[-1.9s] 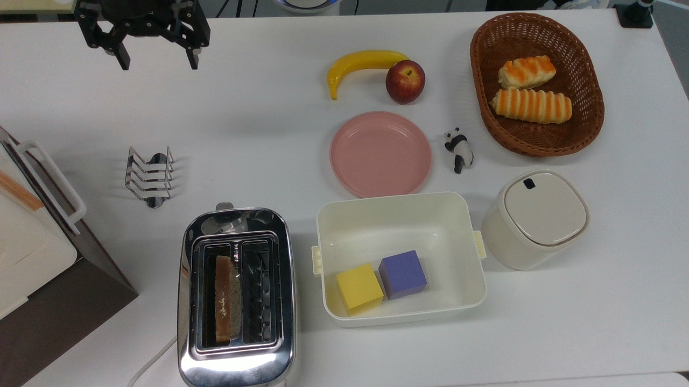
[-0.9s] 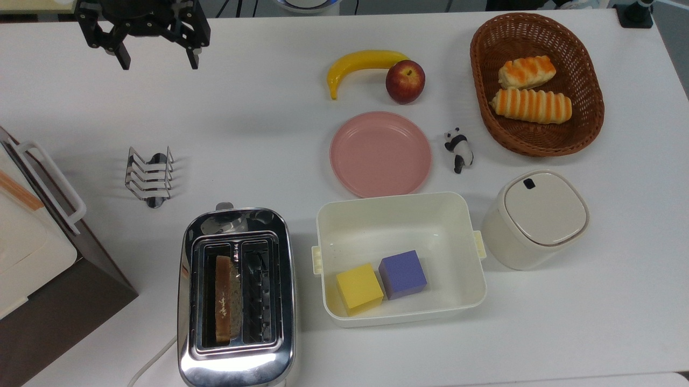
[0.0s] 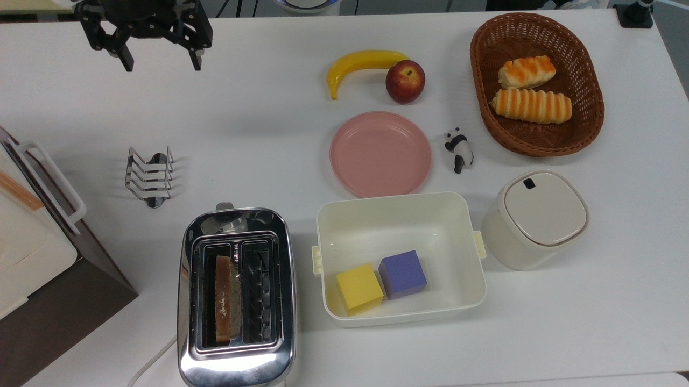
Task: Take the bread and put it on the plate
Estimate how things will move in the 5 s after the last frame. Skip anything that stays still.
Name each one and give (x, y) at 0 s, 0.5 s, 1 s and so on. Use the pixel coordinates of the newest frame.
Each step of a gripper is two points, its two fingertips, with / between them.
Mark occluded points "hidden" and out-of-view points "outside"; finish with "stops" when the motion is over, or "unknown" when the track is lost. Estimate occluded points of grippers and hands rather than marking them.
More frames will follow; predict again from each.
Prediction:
slice of bread: (229, 298) (229, 298) (229, 298) (229, 298) (229, 298) (229, 298) (229, 298) (229, 298) (223, 298) (215, 299) (209, 297)
gripper: (135, 69)/(197, 68) (141, 95)/(204, 92) (159, 141)/(222, 137) (167, 199)/(231, 199) (196, 241)/(258, 246) (194, 252)/(255, 258) (190, 261)/(254, 265) (204, 270)/(242, 272) (212, 273)/(231, 273) (214, 273)/(225, 274) (209, 271)/(218, 272)

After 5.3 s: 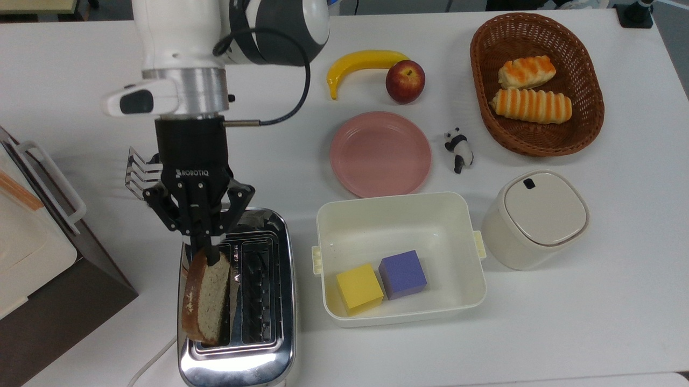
slice of bread: (207, 296) (182, 277) (165, 205) (241, 128) (293, 108) (330, 129) (350, 143) (354, 146) (369, 155) (379, 159) (383, 159)
gripper: (203, 265)/(213, 266) (175, 235)/(187, 236) (148, 157)/(160, 157) (221, 93)/(231, 91) (283, 81)/(289, 79) (329, 115)/(334, 113) (347, 130)/(353, 128) (353, 134)/(360, 132) (358, 134)/(377, 127) (362, 133)/(389, 124) (347, 135)/(391, 119)

